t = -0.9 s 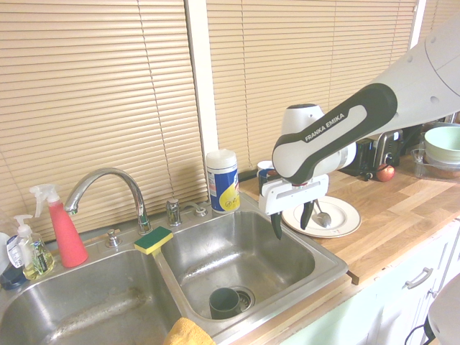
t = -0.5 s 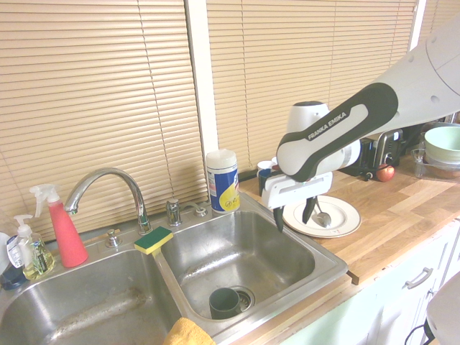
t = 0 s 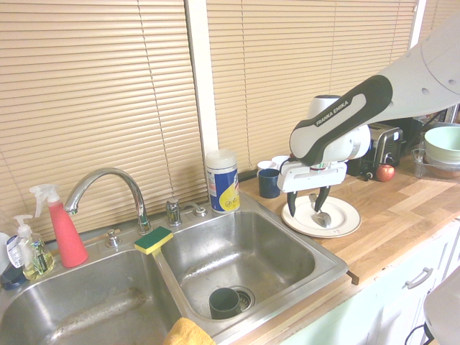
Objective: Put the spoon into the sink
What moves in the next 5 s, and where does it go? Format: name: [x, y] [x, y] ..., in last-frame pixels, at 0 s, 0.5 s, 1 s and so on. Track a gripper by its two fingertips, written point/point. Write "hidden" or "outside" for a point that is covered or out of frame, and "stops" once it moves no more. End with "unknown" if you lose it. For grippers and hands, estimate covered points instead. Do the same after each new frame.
metal spoon: [321, 213] [321, 213] [321, 213] [321, 213] [320, 213] [320, 213] [319, 210] [316, 205] [314, 199] [289, 206] [258, 251]
robot gripper: [293, 216]/[316, 211] [303, 210]/[327, 207] [305, 211]/[328, 208] [305, 213]/[326, 211] [309, 213]/[324, 212] [314, 213]/[321, 212] [315, 210]/[319, 210] [312, 204]/[316, 204] [310, 199]/[313, 198] [284, 204]/[288, 203] [252, 248]/[256, 246]

